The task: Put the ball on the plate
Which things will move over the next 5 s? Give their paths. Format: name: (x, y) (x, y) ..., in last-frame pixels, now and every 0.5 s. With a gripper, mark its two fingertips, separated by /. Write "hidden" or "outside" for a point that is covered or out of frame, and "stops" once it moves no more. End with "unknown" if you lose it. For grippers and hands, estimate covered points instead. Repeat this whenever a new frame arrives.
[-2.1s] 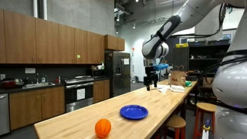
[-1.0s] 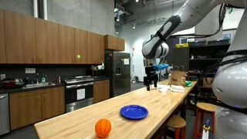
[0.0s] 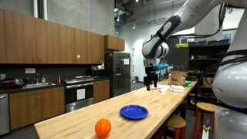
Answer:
gripper: (155, 88)/(149, 91) (155, 88)/(149, 91) (155, 88)/(148, 91) (152, 89)/(146, 93) (152, 89)/(146, 93) (152, 90)/(146, 94) (149, 95)/(144, 101) (146, 95)/(142, 102) (146, 93)/(142, 101) (146, 93)/(142, 101) (142, 93)/(138, 101)

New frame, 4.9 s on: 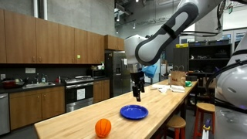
gripper: (143, 93)/(139, 101) (135, 92)/(132, 102) (126, 95)/(125, 105) (125, 97)/(125, 106) (120, 108)/(123, 115) (112, 111)/(116, 115) (112, 112)/(115, 116) (111, 115)/(114, 119) (107, 115)/(112, 121) (109, 115)/(115, 120) (109, 115)/(115, 120)

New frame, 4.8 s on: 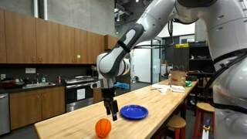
gripper: (109, 115)/(115, 120) (108, 117)/(115, 122) (104, 120)/(112, 123) (101, 113)/(109, 117) (100, 114)/(109, 117) (100, 119)/(110, 122) (98, 120)/(108, 123) (100, 119)/(106, 121) (102, 118)/(106, 119) (101, 116)/(109, 120) (96, 121)/(106, 125)

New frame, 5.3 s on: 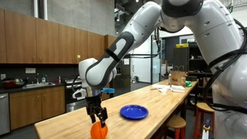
small orange basketball: (99, 131) (100, 132) (101, 133) (102, 132) (99, 129) (97, 120) (99, 106) (105, 102) (109, 100) (113, 99) (118, 98)
gripper: (94, 122)/(103, 126) (92, 121)/(102, 125) (93, 128)/(103, 131) (96, 131)/(104, 132) (97, 130)/(102, 131) (92, 117)/(97, 119) (96, 104)/(101, 106) (102, 99)/(107, 101) (107, 98)/(111, 100) (111, 98)/(115, 100) (116, 96)/(120, 97)

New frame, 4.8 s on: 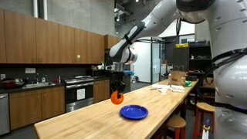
small orange basketball: (117, 98) (121, 98) (126, 99) (129, 100) (130, 102) (133, 102) (133, 100) (133, 97) (132, 95) (132, 97) (131, 98)
gripper: (115, 96)/(119, 98) (118, 96)/(122, 98) (123, 97)/(127, 99) (127, 98)/(131, 100) (127, 100)/(131, 102) (131, 100)/(134, 102) (134, 101)/(137, 102) (132, 98)/(135, 99) (131, 94)/(134, 95) (131, 96)/(134, 98) (130, 96)/(133, 97)

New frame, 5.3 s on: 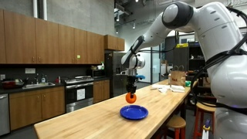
small orange basketball: (131, 98) (129, 102) (132, 109) (134, 111) stops
gripper: (129, 96)/(132, 98) (127, 97)/(131, 99) (126, 97)/(131, 99) (126, 97)/(131, 99) (126, 97)/(131, 99) (126, 97)/(131, 99) (126, 96)/(131, 99) (123, 99)/(130, 102) stops

